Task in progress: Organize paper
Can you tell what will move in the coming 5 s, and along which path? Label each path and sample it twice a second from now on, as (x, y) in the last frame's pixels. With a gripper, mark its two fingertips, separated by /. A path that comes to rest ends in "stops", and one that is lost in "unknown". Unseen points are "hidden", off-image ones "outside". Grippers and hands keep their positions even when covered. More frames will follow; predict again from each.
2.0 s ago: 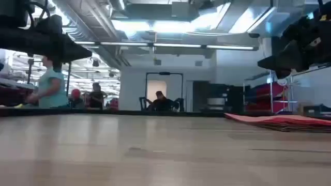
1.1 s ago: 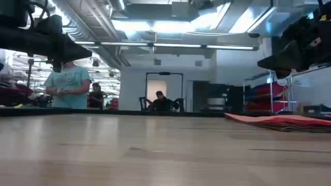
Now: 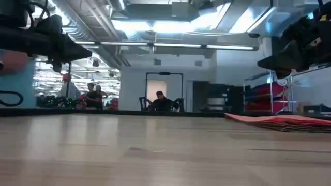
right gripper: (258, 64)/(280, 79) (258, 56)/(282, 81) (254, 47)/(280, 76) (253, 39)/(278, 72) (257, 22)/(275, 57) (242, 30)/(270, 47) (240, 58)/(256, 66) (238, 85)/(242, 85) (235, 113)/(228, 104) (233, 115)/(228, 110) (231, 118)/(228, 115)

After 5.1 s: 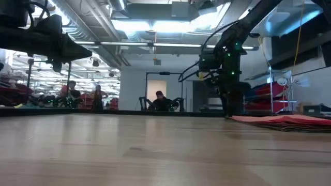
left gripper: (92, 54)/(57, 72) (92, 54)/(57, 72) (92, 54)/(57, 71) (92, 53)/(57, 70) (92, 54)/(55, 70) (92, 55)/(55, 71) (92, 56)/(55, 71) (92, 59)/(55, 73) (93, 61)/(55, 74) stops
right gripper: (231, 118)/(228, 116) (236, 114)/(224, 111) (236, 114)/(228, 106) (237, 114)/(231, 107) (237, 114)/(232, 110) (236, 115)/(232, 114) stops

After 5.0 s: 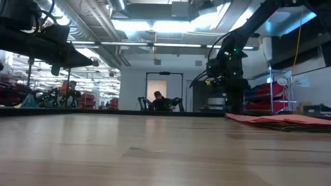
red sheet of paper: (277, 119) (277, 119) (277, 119) (277, 119) (277, 119) (275, 119) (268, 118) (261, 117) (250, 117) (235, 119) (232, 119)
right gripper: (237, 115)/(233, 115) (237, 115)/(233, 114) (237, 115)/(233, 114) (238, 115)/(234, 114) (237, 115)/(233, 115) (235, 115)/(231, 115) (227, 112)/(224, 111) (218, 108)/(216, 108) (202, 101)/(207, 99) (174, 88)/(196, 82) (183, 97)/(196, 92)

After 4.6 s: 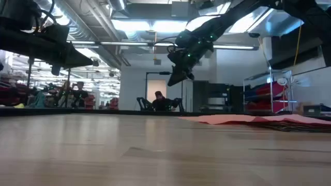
red sheet of paper: (232, 119) (232, 119) (232, 119) (227, 119) (212, 119) stops
left gripper: (93, 63)/(55, 75) (93, 63)/(56, 75) (94, 59)/(57, 73) (96, 47)/(61, 60) (99, 43)/(65, 56) (101, 37)/(69, 55) (108, 42)/(76, 59) (122, 47)/(90, 60) (135, 57)/(105, 64) (156, 68)/(124, 74) (177, 89)/(149, 94)
right gripper: (169, 86)/(193, 79) (187, 100)/(197, 95) (201, 113)/(200, 110) (195, 120)/(194, 118) (180, 117)/(179, 116) (177, 98)/(175, 97) (163, 43)/(171, 46) (159, 2)/(180, 10) (154, 7)/(172, 18) (168, 16)/(190, 28) (200, 24)/(227, 29)

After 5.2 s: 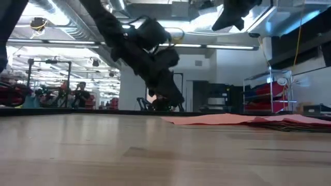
red sheet of paper: (212, 119) (207, 120) (190, 120) (161, 120) (157, 120) (157, 120) (140, 120) (124, 119) (113, 119) (104, 118) (95, 118)
left gripper: (184, 101)/(159, 104) (174, 113)/(163, 115) (154, 120)/(152, 120) (126, 117)/(124, 117) (150, 96)/(122, 91) (154, 112)/(116, 101) (135, 118)/(101, 97) (118, 119)/(84, 94) (110, 118)/(77, 93) (107, 119)/(75, 92) (103, 119)/(74, 91)
right gripper: (212, 29)/(241, 30) (213, 31)/(242, 30) (215, 32)/(242, 30) (216, 33)/(244, 31) (217, 34)/(245, 31) (217, 35)/(245, 30) (218, 35)/(245, 30) (220, 37)/(246, 30) stops

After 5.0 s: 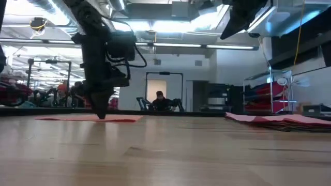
red sheet of paper: (93, 118) (76, 117) (67, 117) stops
left gripper: (102, 119)/(72, 91) (87, 118)/(57, 90) (80, 117)/(51, 90) (80, 117)/(54, 90) (76, 116)/(53, 89) (83, 111)/(54, 85) (128, 69)/(89, 68) (144, 52)/(104, 68) (136, 64)/(98, 79) (133, 68)/(97, 80) (132, 70)/(97, 80)
right gripper: (221, 39)/(247, 30) (222, 40)/(247, 30) (222, 40)/(248, 30) (222, 40)/(248, 30) (222, 40)/(248, 30) (222, 40)/(248, 30) (235, 49)/(255, 41) (242, 59)/(259, 54) (237, 68)/(266, 59) (250, 107)/(254, 80) (259, 128)/(260, 119)

